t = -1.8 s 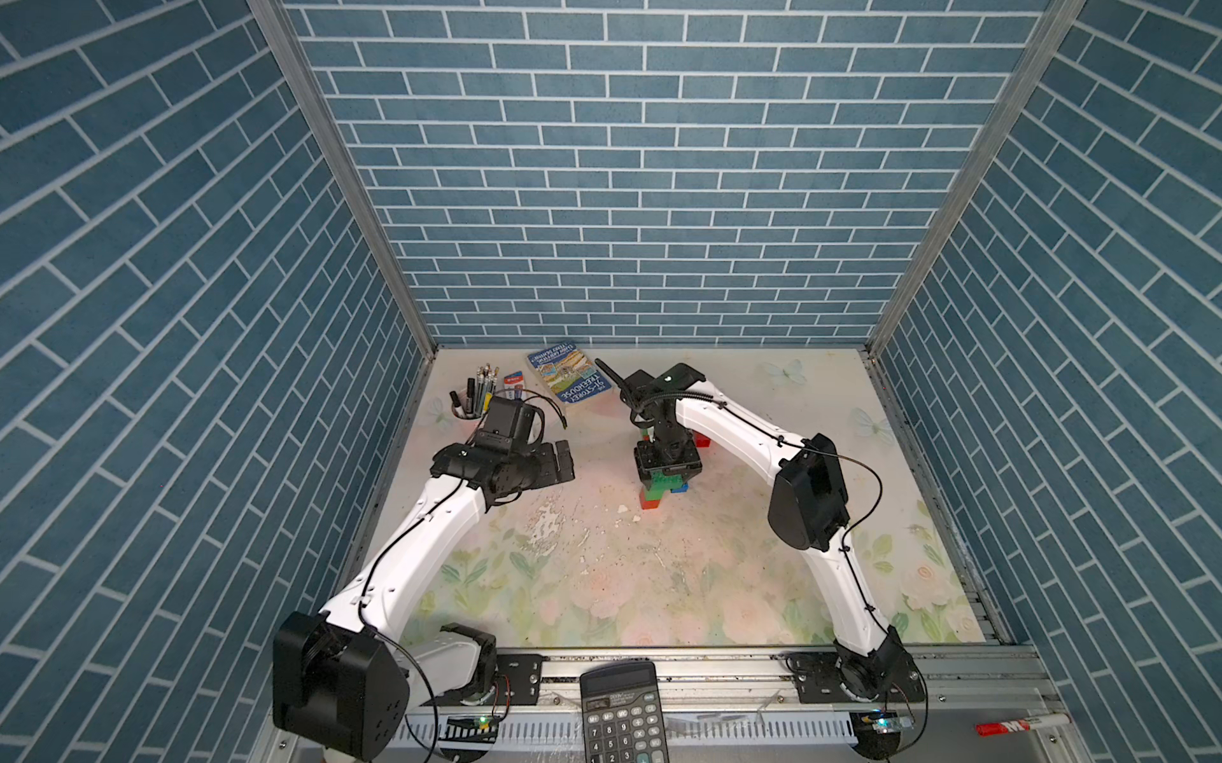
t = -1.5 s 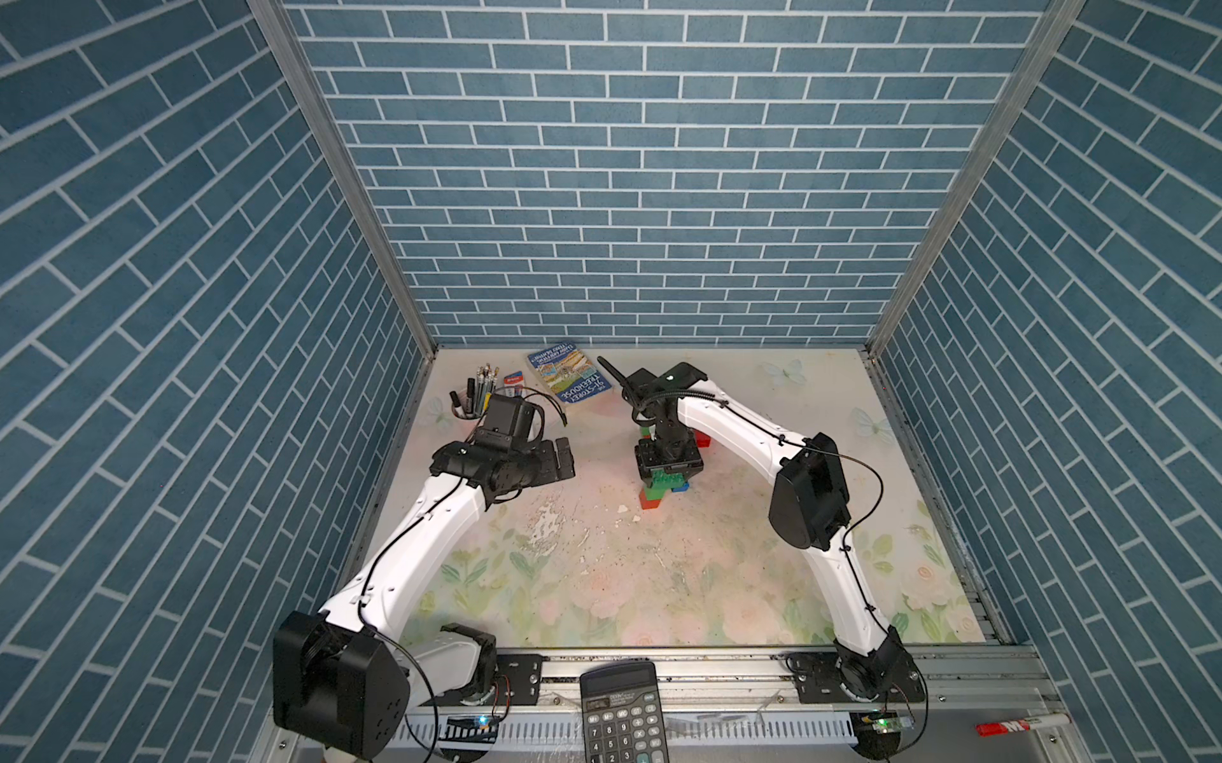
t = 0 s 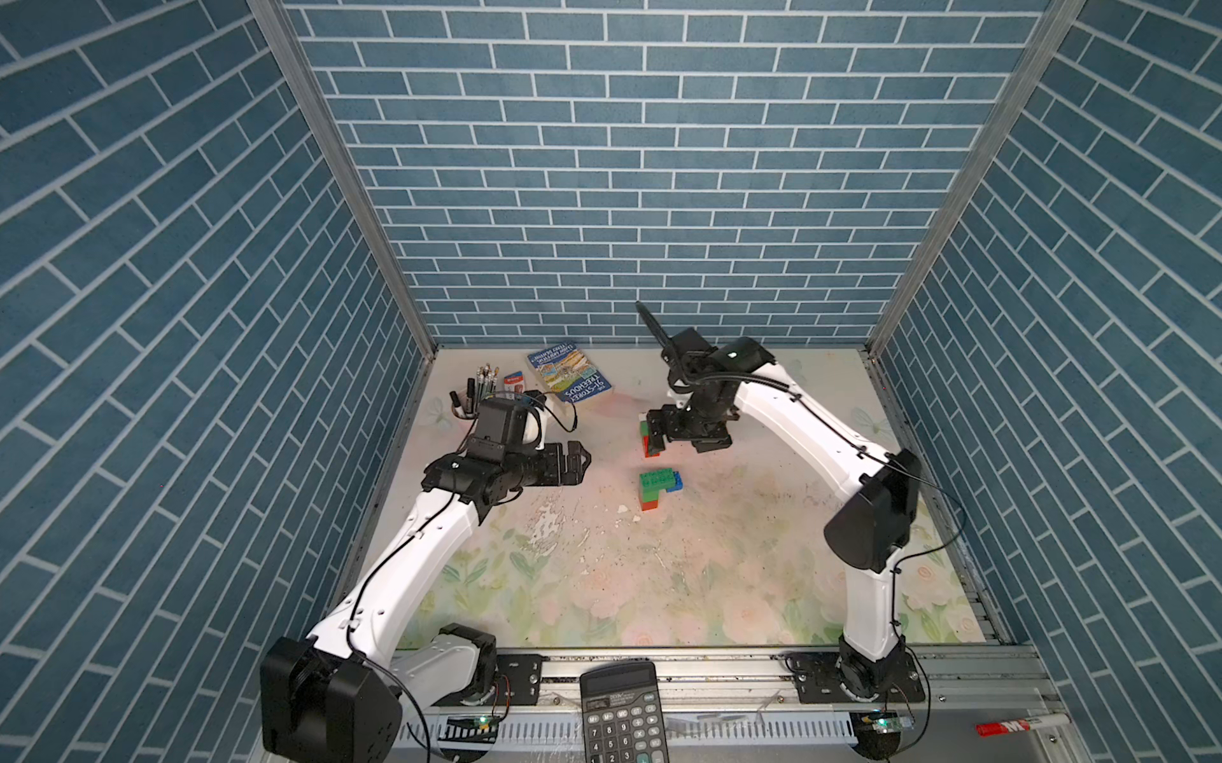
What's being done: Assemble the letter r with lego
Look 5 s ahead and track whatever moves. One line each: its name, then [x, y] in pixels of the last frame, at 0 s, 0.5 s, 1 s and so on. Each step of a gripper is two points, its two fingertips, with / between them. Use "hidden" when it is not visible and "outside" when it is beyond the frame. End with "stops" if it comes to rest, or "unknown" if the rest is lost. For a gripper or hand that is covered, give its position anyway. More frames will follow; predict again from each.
green, red and blue lego assembly: [659, 486] [659, 486] [659, 486] [659, 486] [665, 485] [696, 478] [717, 475] [724, 483] [727, 502] stops
robot's left gripper: [545, 460]/[590, 458] [614, 465]/[648, 483] [630, 472]/[658, 499] [639, 465]/[664, 490] [648, 474]/[661, 488] [671, 461]/[683, 470] [708, 478]/[720, 481] [710, 480]/[721, 479] [701, 497]/[721, 495] [657, 466]/[691, 467] [580, 463]/[625, 474]
robot's right gripper: [651, 450]/[697, 449] [731, 469]/[777, 474] [746, 468]/[789, 477] [752, 478]/[794, 489] [752, 478]/[795, 489] [754, 475]/[796, 488] [773, 492]/[816, 505] [775, 505]/[819, 516] [768, 503]/[811, 514] [751, 500]/[790, 509] [723, 500]/[760, 497]

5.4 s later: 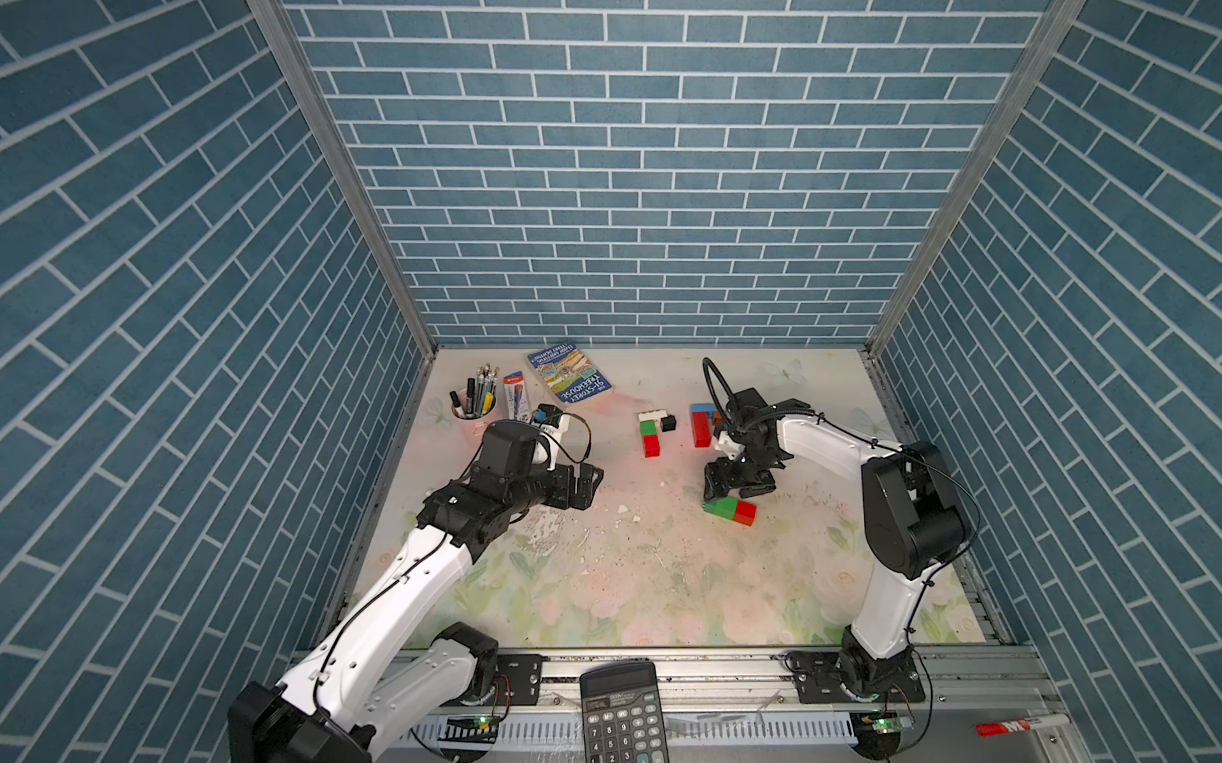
green, red and blue lego assembly: [727, 502] [726, 509] [732, 507] [739, 505] [748, 465] stops
robot's left gripper: [556, 464]/[602, 474] [551, 466]/[596, 477] [550, 467]/[595, 478] [558, 455]/[602, 465] [568, 432]/[611, 438] [549, 417]/[595, 422] [480, 461]/[535, 464] [463, 465]/[517, 464] [470, 458]/[520, 457] [474, 442]/[521, 441] [478, 443]/[525, 444]
robot's right gripper: [705, 500]/[739, 496] [697, 511]/[726, 506] [707, 519]/[723, 515] [725, 510]/[739, 507] [736, 470]/[750, 469] [731, 443]/[775, 440] [767, 463]/[816, 463] [788, 460]/[839, 458] [825, 458]/[874, 467] [815, 449]/[861, 456] [813, 445]/[859, 452]

